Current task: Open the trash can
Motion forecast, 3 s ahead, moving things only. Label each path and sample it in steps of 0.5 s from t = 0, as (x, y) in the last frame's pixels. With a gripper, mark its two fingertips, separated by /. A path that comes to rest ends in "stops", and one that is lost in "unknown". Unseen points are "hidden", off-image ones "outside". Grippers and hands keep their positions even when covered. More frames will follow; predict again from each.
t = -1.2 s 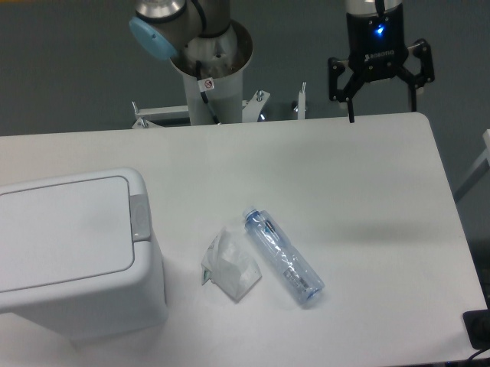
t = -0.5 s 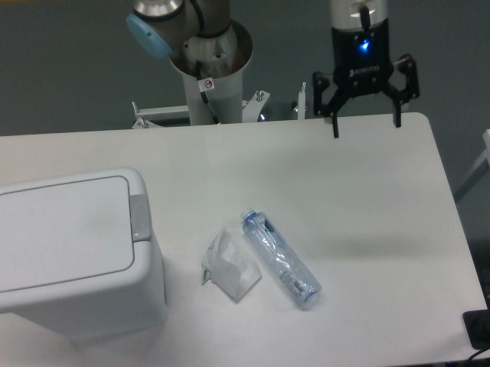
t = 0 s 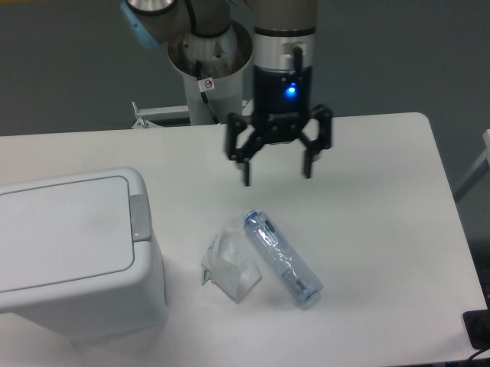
white trash can lid: (61, 233) (61, 233) (61, 233) (61, 233) (61, 233) (54, 230) (9, 240)
gripper: (317, 173)/(261, 181) (238, 192)/(180, 194) (206, 213)/(147, 212) (202, 220)/(145, 220) (198, 225)/(141, 224) stops

